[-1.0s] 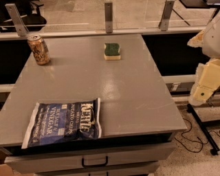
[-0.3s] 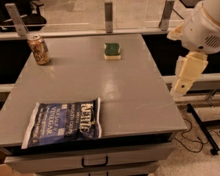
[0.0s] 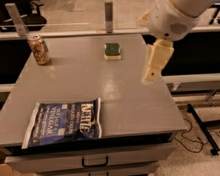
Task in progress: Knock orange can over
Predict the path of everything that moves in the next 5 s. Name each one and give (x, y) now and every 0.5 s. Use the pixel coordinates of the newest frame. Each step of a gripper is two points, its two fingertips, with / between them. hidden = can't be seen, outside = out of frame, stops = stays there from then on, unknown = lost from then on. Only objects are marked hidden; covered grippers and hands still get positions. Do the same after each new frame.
orange soda can: (39, 50) (39, 50) (39, 50) (39, 50) (39, 50) (39, 50) (39, 50) (39, 50) (38, 50) (45, 48) (56, 38)
robot gripper: (146, 83)/(138, 23) (122, 76)/(110, 13) (96, 70)/(85, 11) (68, 65)/(63, 12) (50, 62)/(50, 15) (36, 60)/(43, 20) (29, 60)/(40, 27) (27, 60)/(38, 35) (27, 54)/(34, 43) (37, 48)/(42, 40) (48, 39)/(52, 30)

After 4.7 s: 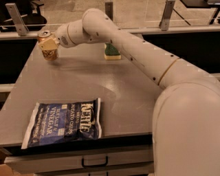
orange soda can: (48, 46) (60, 34) (71, 31) (78, 39) (79, 56) (75, 63) (71, 65) (65, 69) (52, 81) (43, 90) (43, 90)
robot gripper: (40, 46)/(45, 38) (52, 36)/(56, 27) (63, 35)/(67, 25) (72, 44)/(74, 33) (76, 64)/(78, 51) (72, 70)/(74, 57) (69, 73)/(71, 58) (68, 78)/(66, 56) (68, 81)/(63, 55) (68, 81)/(63, 55) (78, 72)/(77, 38)

